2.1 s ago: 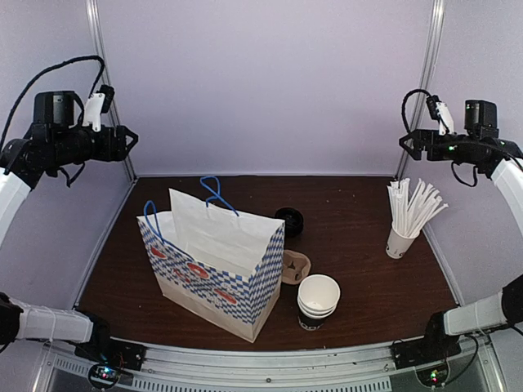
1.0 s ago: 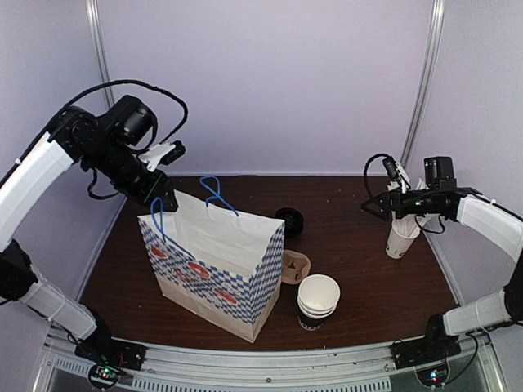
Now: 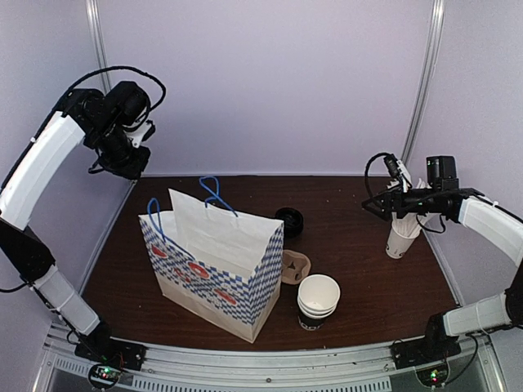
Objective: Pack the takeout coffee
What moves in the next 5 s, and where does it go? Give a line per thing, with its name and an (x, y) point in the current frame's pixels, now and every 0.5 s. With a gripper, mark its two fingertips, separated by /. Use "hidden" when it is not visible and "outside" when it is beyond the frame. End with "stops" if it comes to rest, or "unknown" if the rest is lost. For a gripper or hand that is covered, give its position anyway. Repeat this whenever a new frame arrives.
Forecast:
blue checkered paper bag: (214, 261) (213, 262) (211, 261) (185, 236) (157, 215) (150, 209) stops
robot's left gripper: (138, 177)/(141, 178) (165, 201)/(184, 210) (173, 209)/(173, 210) (117, 181)/(117, 181) (101, 174)/(101, 174) (89, 158)/(106, 157) (177, 120)/(195, 133) (246, 227)/(257, 241) (251, 236)/(265, 243) (246, 230)/(262, 236) (244, 231)/(260, 237)
robot's right gripper: (362, 204)/(376, 197) (362, 207)/(376, 199) (362, 209)/(376, 200) (362, 211)/(376, 202) (362, 212)/(375, 203) (360, 214)/(373, 206) (360, 216)/(370, 207) (347, 270)/(342, 248) (324, 280)/(321, 265) (322, 279)/(320, 267) (320, 280)/(319, 274)

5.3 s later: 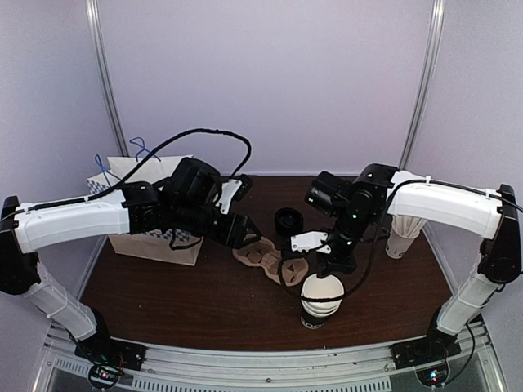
black paper coffee cup: (320, 297) (315, 288) (309, 287) (305, 288) (304, 286) (306, 273) (287, 264) (263, 280) (253, 295) stops
stack of paper cups: (320, 304) (312, 296) (306, 296) (303, 297) stops
robot's left gripper: (245, 231)/(261, 237) (264, 236)/(280, 238) (269, 272)/(283, 269) (275, 279)/(288, 274) (274, 286)/(286, 282) (273, 284)/(286, 281) (233, 224)/(248, 222) (171, 185)/(190, 185) (173, 196)/(193, 197) (180, 199)/(199, 201) (186, 203)/(206, 205)
robot's right gripper: (320, 277)/(320, 277) (315, 267)/(315, 267) (310, 270)/(310, 269) (304, 269)/(304, 269) (304, 267)/(304, 267) (305, 258)/(305, 258) (300, 235)/(300, 234) (257, 263)/(257, 263) (252, 276)/(252, 276) (263, 275)/(262, 266) (311, 276)/(310, 264)

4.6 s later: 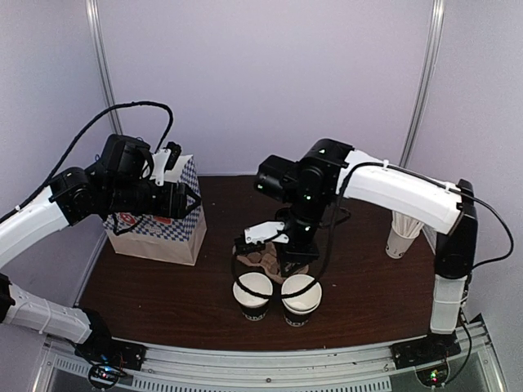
stack of paper cups: (300, 300) (300, 300) (300, 300) (302, 301) (309, 297) (333, 235) (335, 216) stops
robot's left gripper: (179, 199)/(199, 201) (188, 204)/(207, 206) (188, 205)/(208, 207) (188, 205)/(208, 207) (190, 206)/(210, 208) (193, 208)/(213, 211) (190, 204)/(209, 206) (192, 206)/(211, 208) (194, 208)/(213, 210) (221, 220)/(238, 226) (237, 237)/(253, 246)
robot's right gripper: (284, 275)/(283, 266) (310, 276)/(309, 264) (303, 278)/(303, 273) (305, 279)/(305, 277) (311, 274)/(311, 274) (341, 214)/(341, 214) (346, 199)/(346, 199) (348, 199)/(348, 199) (346, 195)/(353, 190) (341, 201)/(347, 194) (317, 220)/(322, 213)

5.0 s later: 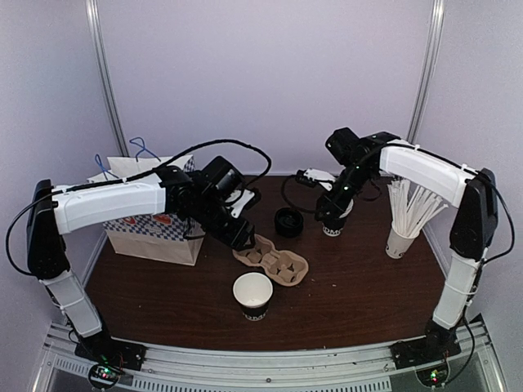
black plastic lid: (288, 220) (288, 220) (288, 220) (288, 220) (289, 220) (290, 220) (290, 206) (296, 207) (297, 197) (284, 199) (282, 192)
robot's left gripper: (237, 237)/(253, 246) (209, 224)/(230, 231) (198, 218)/(219, 224) (197, 220)/(218, 226) (197, 221)/(218, 227) (197, 223)/(218, 229) (198, 224)/(220, 230) (199, 224)/(220, 231) (216, 214)/(239, 238) (268, 204)/(287, 248) (265, 183)/(291, 224)
robot's right gripper: (317, 220)/(322, 213) (287, 226)/(293, 216) (284, 228)/(290, 219) (285, 229)/(288, 224) (284, 231)/(287, 226) (285, 231)/(287, 228) (286, 217)/(286, 216) (291, 218)/(292, 217) (298, 204)/(298, 203) (284, 197)/(283, 197) (287, 186)/(286, 187)

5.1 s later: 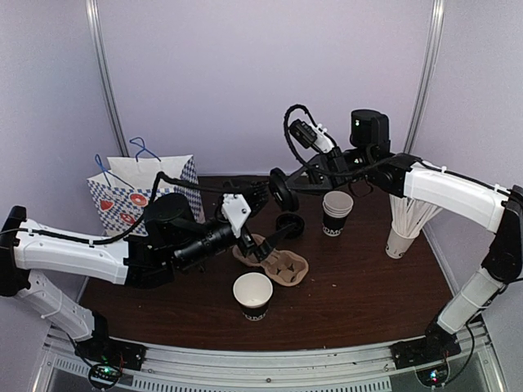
black plastic lid: (282, 189) (282, 190) (281, 193) (281, 193) (269, 202) (252, 245) (255, 279) (253, 284) stops
robot's left gripper: (267, 183)/(294, 224) (263, 178)/(292, 216) (263, 174)/(292, 211) (267, 178)/(290, 210) (257, 185)/(277, 215) (245, 229)/(258, 256) (250, 265)/(259, 290) (251, 270)/(258, 295) stops
robot's right gripper: (287, 186)/(285, 188) (286, 186)/(284, 187) (286, 190)/(284, 191) (286, 190)/(285, 191) (318, 174)/(308, 180) (338, 206)/(335, 204) (341, 227)/(337, 222) (341, 229)/(338, 223) stops

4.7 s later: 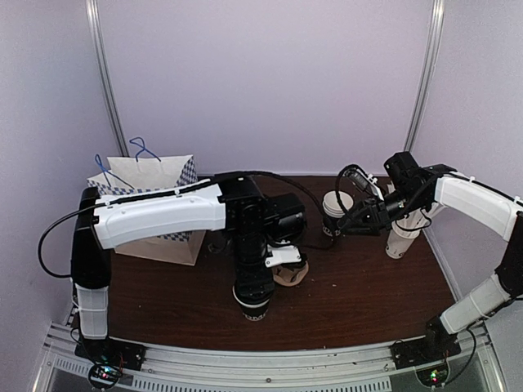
robot's left gripper: (252, 272)/(257, 297) (249, 275)/(255, 300) (250, 275)/(255, 301) (252, 274)/(258, 301) (253, 268)/(261, 304) (251, 242)/(262, 280) (223, 246)/(244, 265) (228, 276)/(249, 283) (233, 281)/(250, 284) (235, 287)/(250, 289) (236, 287)/(250, 289)
robot's right gripper: (342, 232)/(338, 226) (342, 232)/(338, 226) (342, 232)/(338, 226) (342, 232)/(339, 226) (342, 232)/(338, 226) (341, 233)/(338, 227) (318, 253)/(319, 247) (293, 283)/(294, 281) (278, 283)/(281, 284) (272, 288)/(274, 289) (271, 290)/(273, 292)

